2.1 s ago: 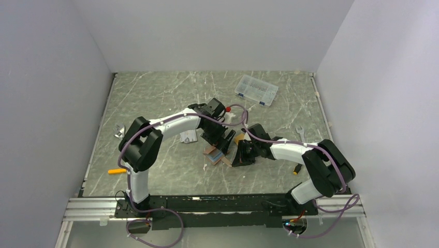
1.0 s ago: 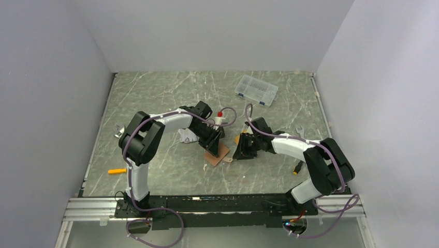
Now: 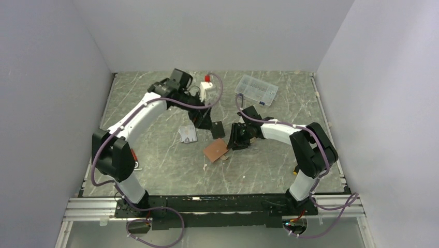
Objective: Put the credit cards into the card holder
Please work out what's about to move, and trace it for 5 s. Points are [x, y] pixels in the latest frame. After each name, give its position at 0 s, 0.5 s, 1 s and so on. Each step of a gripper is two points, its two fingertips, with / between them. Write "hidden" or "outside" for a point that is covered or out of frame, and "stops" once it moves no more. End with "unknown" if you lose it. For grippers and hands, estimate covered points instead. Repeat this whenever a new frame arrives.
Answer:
brown leather card holder: [216, 151] [215, 151] [214, 153] [213, 153] [214, 154] [216, 154] [217, 155] [217, 155] [218, 154] [224, 152] [225, 153]
robot's left gripper: [209, 117]/[214, 129] [190, 106]/[197, 120] [188, 118]/[198, 132] [199, 124]/[206, 142] [207, 141]/[209, 152] [213, 147]/[214, 155] [215, 149]/[217, 157] [215, 149]/[217, 157] [215, 149]/[216, 157] [220, 150]/[221, 158] [221, 153]/[222, 160]
robot's right gripper: [227, 148]/[232, 149] [225, 146]/[228, 146] [221, 144]/[225, 145] [221, 145]/[224, 146] [223, 143]/[226, 143] [226, 144]/[230, 145] [227, 145]/[233, 146] [229, 151]/[231, 151] [230, 151]/[230, 151] [239, 148]/[240, 148] [237, 150]/[237, 150]

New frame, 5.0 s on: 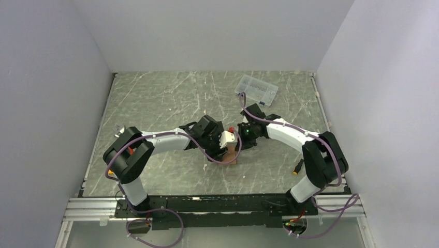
robot's right gripper: [236, 150]/[236, 150] [229, 152]/[229, 152] [228, 152]/[228, 152] [227, 153]/[228, 153] [227, 154]/[228, 154] [228, 156]/[228, 156] [226, 154]/[230, 156] [230, 152]/[234, 154] [236, 146]/[242, 147] [236, 150]/[243, 151] [243, 149]/[243, 149]

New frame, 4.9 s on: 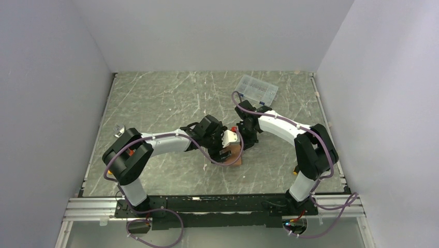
robot's left gripper: [224, 145]/[226, 160] [223, 148]/[225, 159] [224, 152]/[225, 160] [226, 152]/[227, 160] [226, 152]/[226, 160] [226, 153]/[226, 159] [225, 153]/[226, 159] [225, 153]/[226, 160] [224, 154]/[225, 160] [222, 155]/[223, 163] [206, 133]/[210, 141]
robot's right gripper: [242, 149]/[244, 149] [243, 149]/[243, 149] [241, 152]/[241, 152] [239, 153]/[239, 153] [238, 153]/[238, 153] stops

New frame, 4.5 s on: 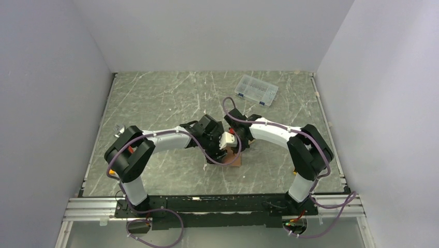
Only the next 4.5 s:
robot's left gripper: [221, 154]/[222, 163] [205, 130]/[210, 139] [188, 112]/[196, 121] [178, 106]/[188, 114] [172, 105]/[183, 113] [173, 108]/[181, 114] [169, 109]/[180, 117] [155, 113]/[169, 118] [152, 116]/[167, 120] [144, 119]/[160, 122]
robot's right gripper: [236, 155]/[236, 155] [236, 155]/[236, 155] [235, 155]/[236, 155] [234, 155]/[238, 154] [232, 153]/[239, 151] [227, 154]/[234, 152] [238, 124]/[252, 126] [277, 114]/[293, 121] [295, 108]/[310, 116] [296, 117]/[311, 126]

